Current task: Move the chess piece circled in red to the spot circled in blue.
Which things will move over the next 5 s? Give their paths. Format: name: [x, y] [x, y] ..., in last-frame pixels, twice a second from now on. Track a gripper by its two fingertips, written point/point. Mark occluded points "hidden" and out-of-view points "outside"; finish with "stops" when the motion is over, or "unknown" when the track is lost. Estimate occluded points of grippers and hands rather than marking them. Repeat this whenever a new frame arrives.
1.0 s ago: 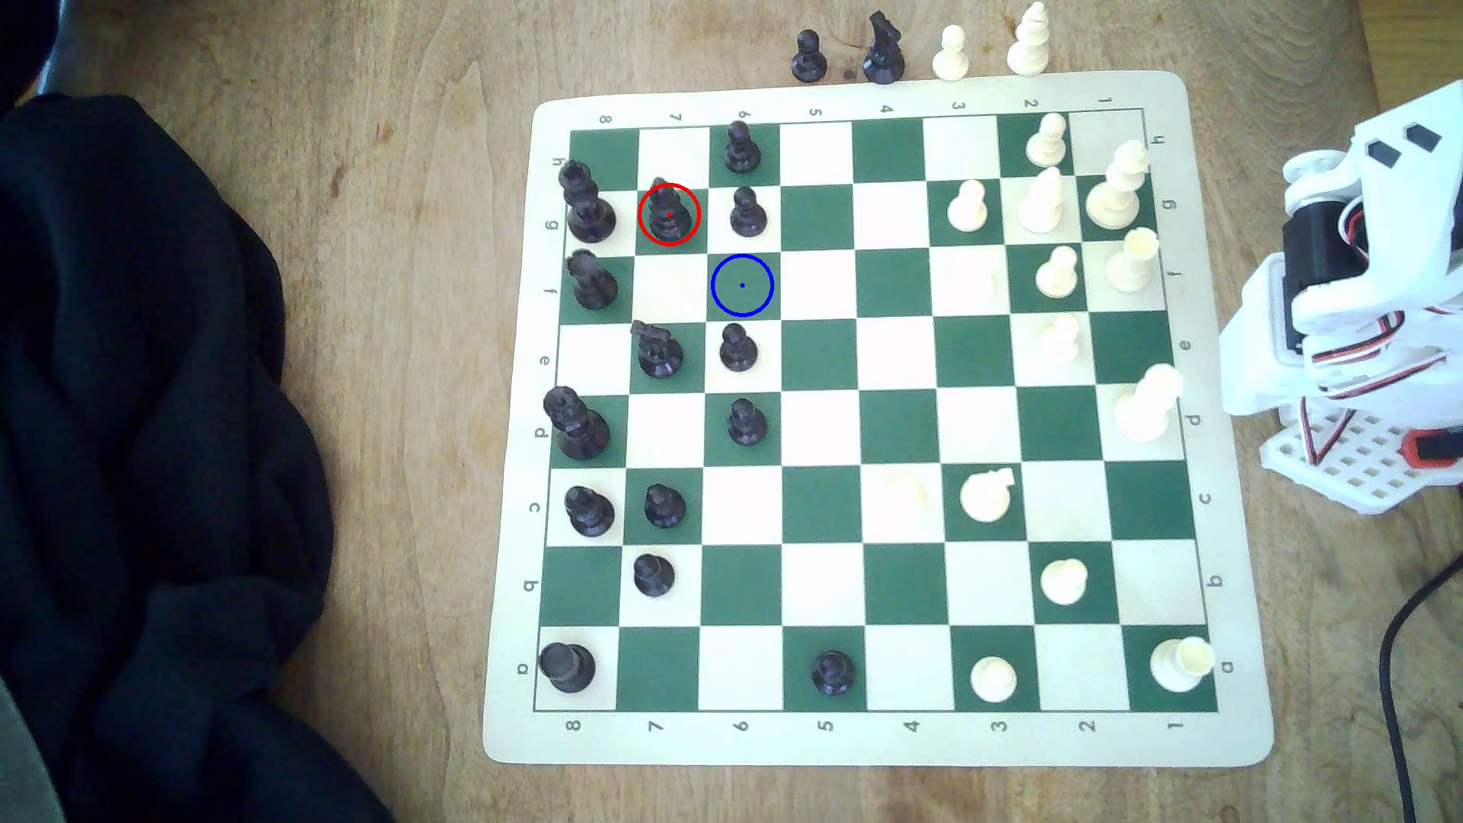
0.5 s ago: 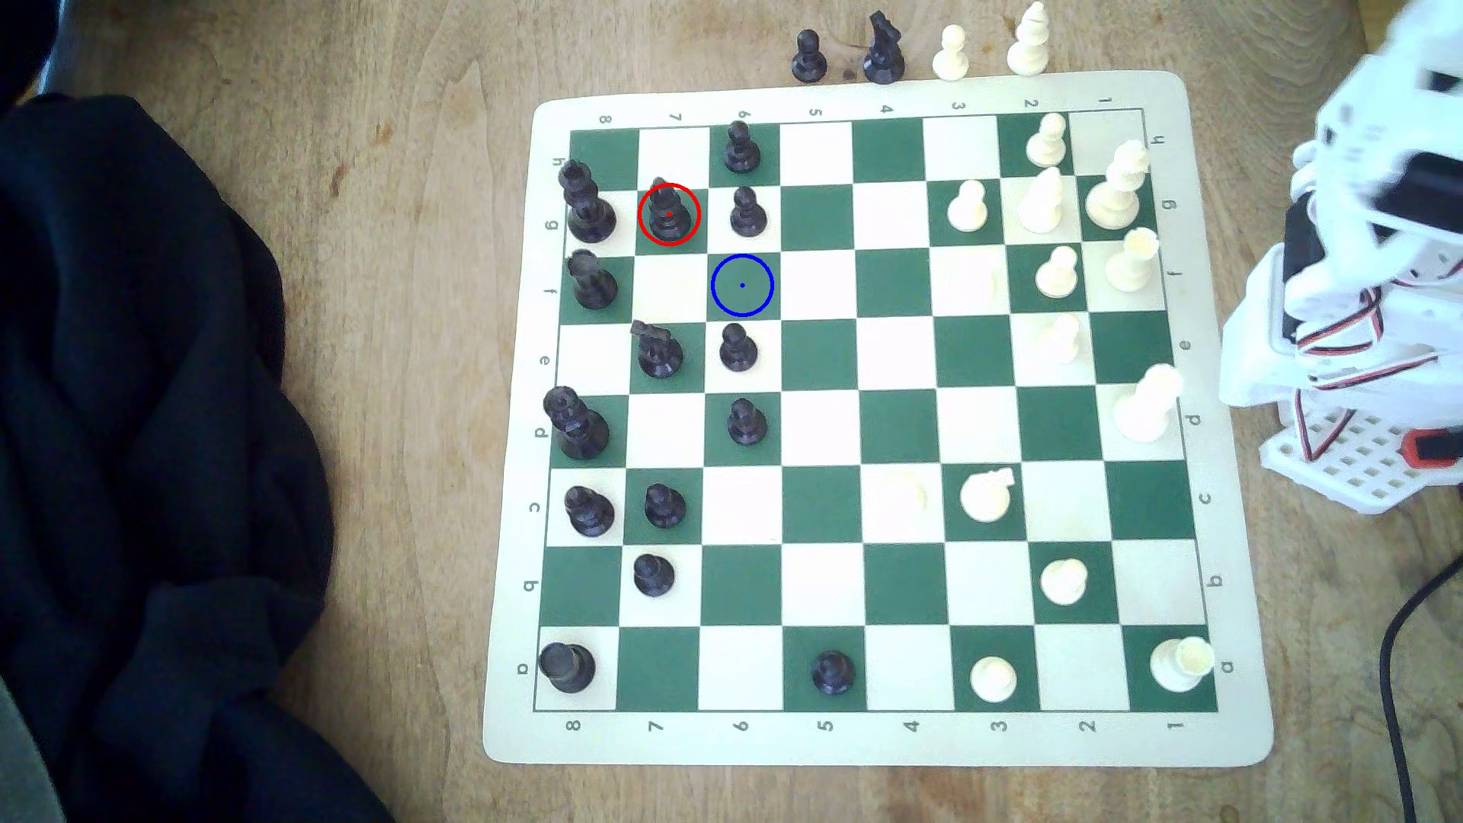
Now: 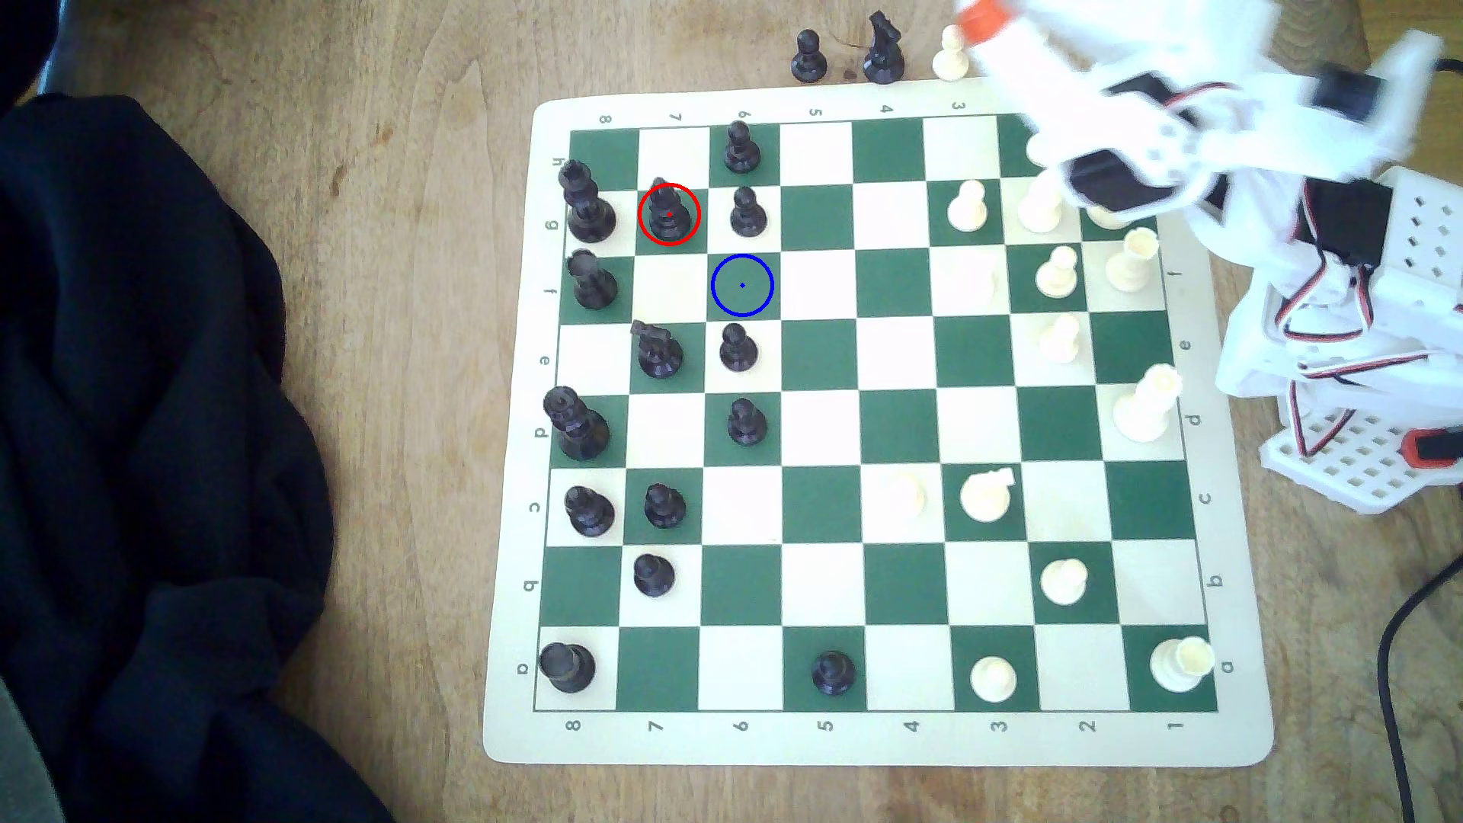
gripper: [929, 20]/[930, 19] [866, 127]/[866, 125] [767, 167]/[769, 159] [683, 180]/[693, 148] [658, 196]/[669, 164] [640, 203]/[650, 172] [632, 195]/[643, 166] [634, 196]/[644, 167] [635, 195]/[644, 168] [635, 194]/[647, 161] [640, 180]/[652, 150]

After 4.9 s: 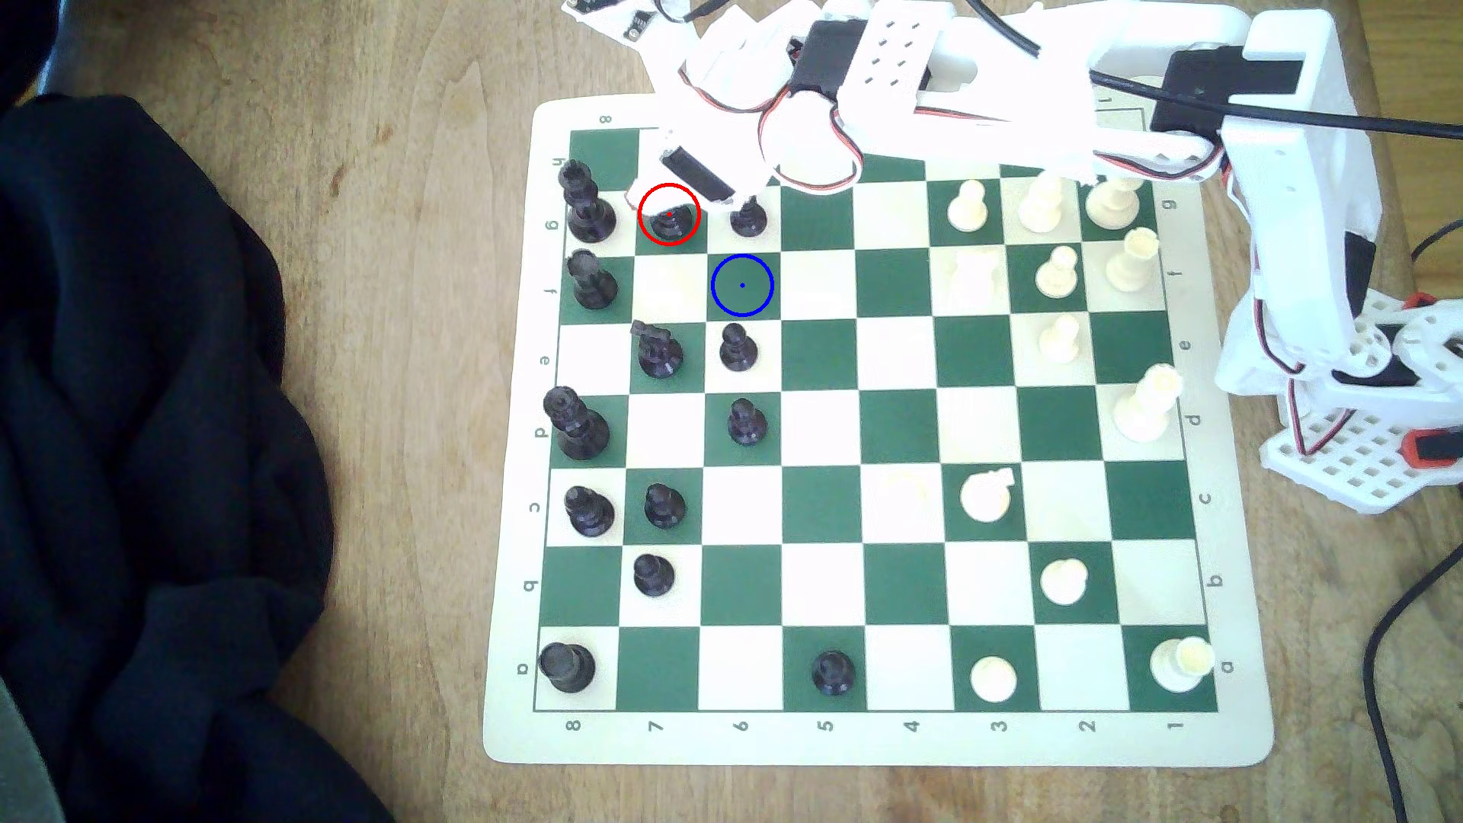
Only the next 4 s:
black chess bishop: [667, 213] [667, 213] [667, 213] hidden hidden [738, 254] [736, 270] stops
gripper: [640, 180]/[653, 148] [632, 202]/[642, 174] [645, 207]/[654, 180] [643, 215]/[647, 202] [691, 201]/[695, 188] [711, 258]/[713, 244] [710, 277]/[713, 263] [715, 285]/[717, 272] [742, 282]/[749, 241]

